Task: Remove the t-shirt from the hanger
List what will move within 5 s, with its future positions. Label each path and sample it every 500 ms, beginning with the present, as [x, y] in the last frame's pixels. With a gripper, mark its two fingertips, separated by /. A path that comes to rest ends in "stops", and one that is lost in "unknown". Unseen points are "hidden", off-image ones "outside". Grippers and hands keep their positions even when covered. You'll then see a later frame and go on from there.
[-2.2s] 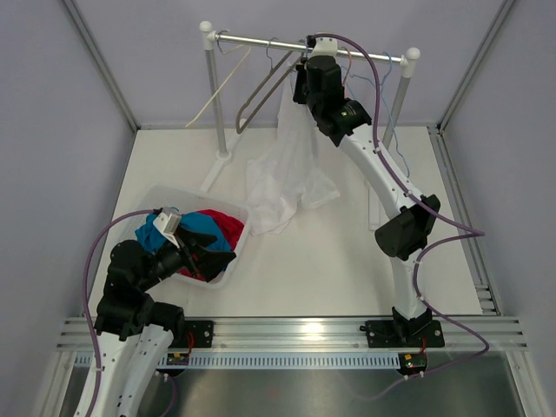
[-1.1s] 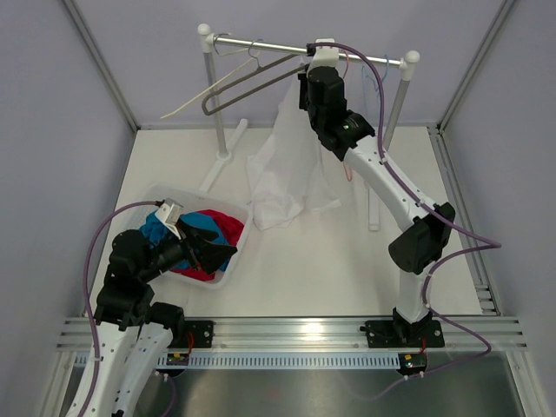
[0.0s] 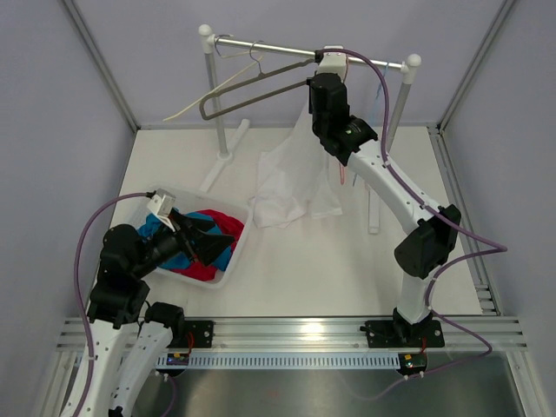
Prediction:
white t-shirt: [296, 175] [300, 175] [314, 172] [326, 191] [337, 218] [325, 228] [318, 237] [293, 228] [315, 245] [326, 273] [331, 300]
light blue wire hanger: [321, 114] [328, 118] [342, 128] [356, 151] [360, 180] [347, 195] [345, 209] [327, 212] [344, 216] [330, 180] [339, 146]
robot's left gripper: [215, 222]/[234, 236] [217, 219]/[235, 231] [220, 212]/[239, 221] [230, 182]/[252, 190] [242, 140]/[271, 151] [235, 139]/[236, 139] [221, 153]/[222, 153] [191, 118]/[191, 118] [225, 150]/[225, 150] [292, 232]/[296, 237] [314, 262]/[336, 286]
robot's right gripper: [325, 91]/[325, 91] [334, 91]/[334, 91] [336, 100]/[336, 100] [343, 134]/[343, 134] [361, 172]/[361, 172] [359, 195]/[359, 195] [384, 215]/[384, 215] [344, 219]/[344, 219] [378, 231]/[378, 231] [339, 149]/[339, 149] [364, 140]/[364, 140]

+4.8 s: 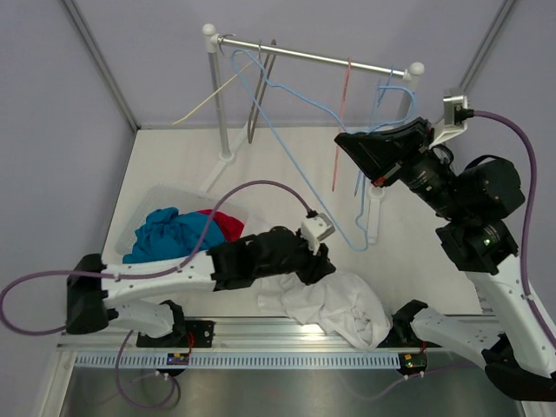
white t-shirt: [330, 301] [332, 300] [306, 282] [212, 212] [178, 196] [159, 200] [177, 218] [192, 231] [199, 239] [198, 233] [198, 233]
light blue wire hanger: [320, 141] [382, 158] [386, 167] [382, 172] [369, 172] [352, 169] [344, 161] [322, 164] [307, 154] [275, 132] [288, 121]
pink wire hanger: [341, 123] [335, 121] [340, 121] [338, 119] [338, 115] [338, 112] [337, 111] [339, 113] stops
robot's left gripper: [329, 260]/[334, 267] [303, 270]/[325, 290] [293, 263]/[294, 264] [186, 168]/[187, 168] [159, 169]/[160, 169] [129, 168]/[130, 167] [166, 186]/[167, 185] [179, 217]/[182, 216] [180, 224]/[206, 215] [191, 228]/[215, 233] [201, 239]/[224, 251]
robot's right gripper: [340, 134]/[340, 134] [400, 159]/[400, 159] [402, 170]/[402, 170] [398, 173]/[398, 173] [386, 172]/[386, 172] [367, 165]/[367, 165] [359, 159]/[359, 159] [329, 150]/[329, 150] [316, 137]/[316, 137] [278, 99]/[278, 99] [300, 92]/[300, 92]

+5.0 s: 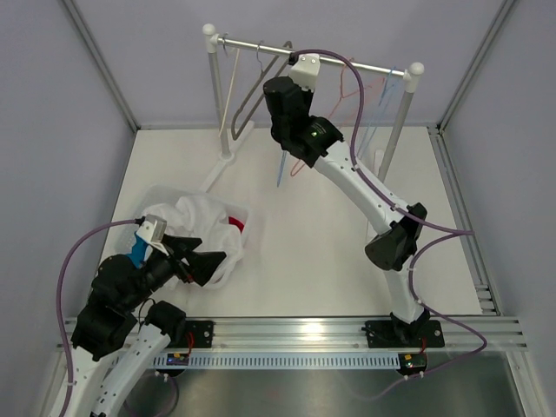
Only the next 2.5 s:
light blue wire hanger: [289, 120] [294, 106] [306, 111] [314, 116] [317, 118] [312, 117]
pink wire hanger: [338, 116] [336, 117] [341, 118] [351, 122] [347, 122] [342, 120]
robot's left gripper: [202, 240]/[224, 252] [204, 241]/[227, 253] [206, 241]/[228, 253] [204, 240]/[228, 251] [201, 229]/[226, 239] [184, 222]/[211, 230]
robot's right gripper: [298, 95]/[298, 95] [307, 77]/[307, 77] [312, 87]/[312, 87] [299, 104]/[332, 110] [311, 130]/[342, 131] [402, 204]/[422, 194]

